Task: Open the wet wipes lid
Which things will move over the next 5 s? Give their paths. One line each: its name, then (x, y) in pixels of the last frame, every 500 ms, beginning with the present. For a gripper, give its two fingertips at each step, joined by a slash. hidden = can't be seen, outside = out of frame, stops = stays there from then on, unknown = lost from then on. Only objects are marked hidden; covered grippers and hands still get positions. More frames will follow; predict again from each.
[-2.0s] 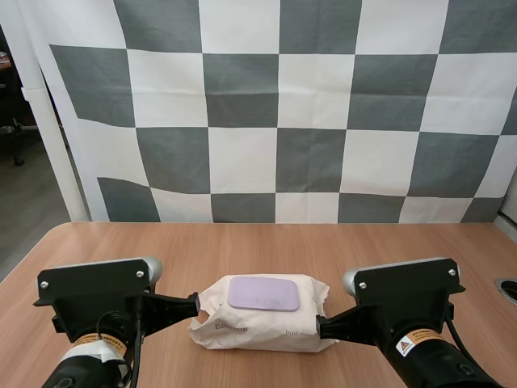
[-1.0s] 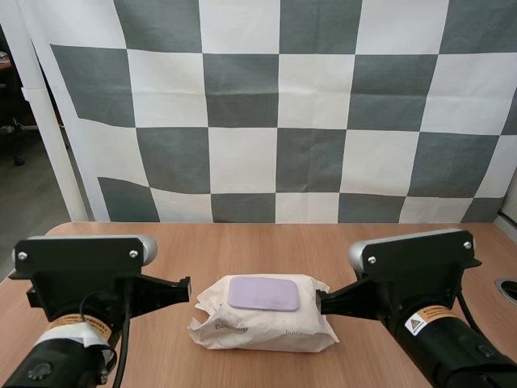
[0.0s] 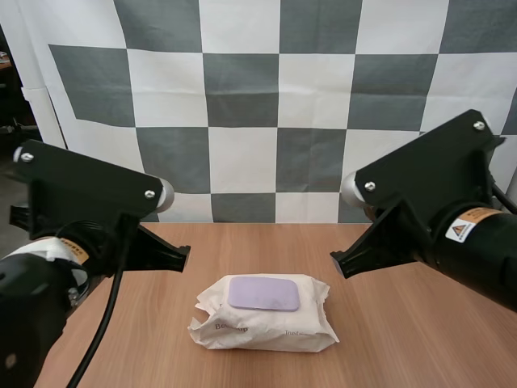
wet wipes pack: (263, 314) (263, 314) (263, 314) (264, 314) (270, 314) (286, 314) stops
purple wipes lid: (263, 293) (263, 293) (263, 293) (264, 293) (271, 291) (291, 286) (291, 286) (290, 286) (289, 285) (287, 281) (286, 274)
robot's left gripper: (141, 213)/(141, 213) (169, 266)/(206, 297) (189, 286)/(213, 329) (213, 297)/(230, 338) (228, 315)/(236, 333) (252, 312)/(253, 314) stops
robot's right gripper: (369, 209)/(369, 209) (330, 265)/(369, 233) (326, 262)/(361, 226) (324, 262)/(357, 227) (323, 261)/(356, 227) (305, 299)/(330, 257) (301, 315)/(317, 270) (295, 305)/(310, 265) (295, 304)/(305, 280) (296, 292)/(298, 286) (296, 266)/(297, 265)

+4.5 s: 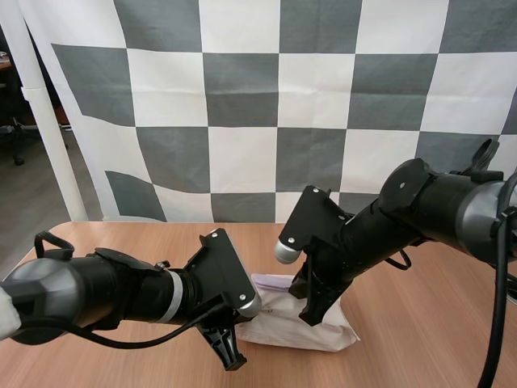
wet wipes pack: (285, 312) (284, 312) (284, 311) (289, 324) (289, 329) (288, 324) stops
purple wipes lid: (287, 281) (286, 274) (286, 266) (293, 285) (293, 283) (290, 276) stops
robot's left gripper: (251, 313)/(252, 315) (251, 314)/(252, 316) (251, 315)/(252, 317) (249, 313)/(250, 314) (246, 312)/(247, 314) (246, 307)/(249, 314) (241, 275)/(253, 319) (242, 216)/(262, 267) (215, 176)/(216, 177) (135, 169)/(135, 169) (151, 256)/(151, 256)
robot's right gripper: (296, 292)/(298, 286) (296, 266)/(297, 265) (293, 261)/(293, 260) (290, 284)/(290, 284) (290, 267)/(290, 267) (317, 235)/(317, 235) (338, 197)/(338, 197) (336, 179)/(336, 179) (363, 146)/(363, 146) (376, 178)/(376, 178) (366, 243)/(366, 243)

